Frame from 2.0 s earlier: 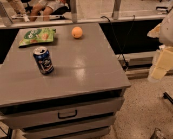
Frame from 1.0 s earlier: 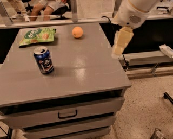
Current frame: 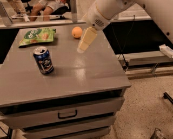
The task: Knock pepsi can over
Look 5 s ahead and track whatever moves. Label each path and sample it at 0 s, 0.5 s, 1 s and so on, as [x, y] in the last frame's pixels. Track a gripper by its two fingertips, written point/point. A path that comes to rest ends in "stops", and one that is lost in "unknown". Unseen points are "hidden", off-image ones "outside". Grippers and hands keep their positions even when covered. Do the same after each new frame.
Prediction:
robot gripper with yellow fingers: [80, 51]/[82, 19] [76, 50]/[78, 19] [72, 50]/[73, 20] [65, 52]/[65, 24] [60, 57]/[57, 30] [54, 63]/[49, 35] [45, 71]/[41, 39] [43, 74]/[38, 42] [42, 76]/[35, 44] [41, 76]/[35, 45] [42, 77]/[35, 46]

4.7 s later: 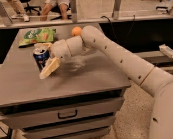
blue Pepsi can: [44, 61] [44, 61] [44, 61] [44, 61] [44, 61] [44, 61] [44, 61] [44, 60] [46, 58] [53, 51] [60, 44]
robot gripper with yellow fingers: [42, 77]/[35, 45] [42, 77]/[35, 46] [43, 77]/[36, 46] [44, 77]/[38, 47] [45, 77]/[39, 47] [42, 73]/[39, 50] [39, 69]/[39, 53] [39, 67]/[40, 52] [41, 66]/[42, 51] [48, 58]/[49, 45] [56, 52]/[57, 39]

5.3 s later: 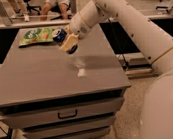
blue Pepsi can: [65, 41] [68, 41] [70, 42] [70, 43] [71, 44] [65, 46] [58, 48] [56, 50] [56, 52] [57, 53] [57, 53]
robot gripper with yellow fingers: [62, 49]/[61, 36] [66, 50]/[66, 37] [70, 51]/[69, 38] [71, 52]/[70, 39] [71, 53]/[70, 40] [66, 56]/[66, 42] [60, 58]/[59, 44] [59, 60]/[58, 46] [59, 62]/[58, 48] [59, 63]/[59, 49] [60, 64]/[59, 48]

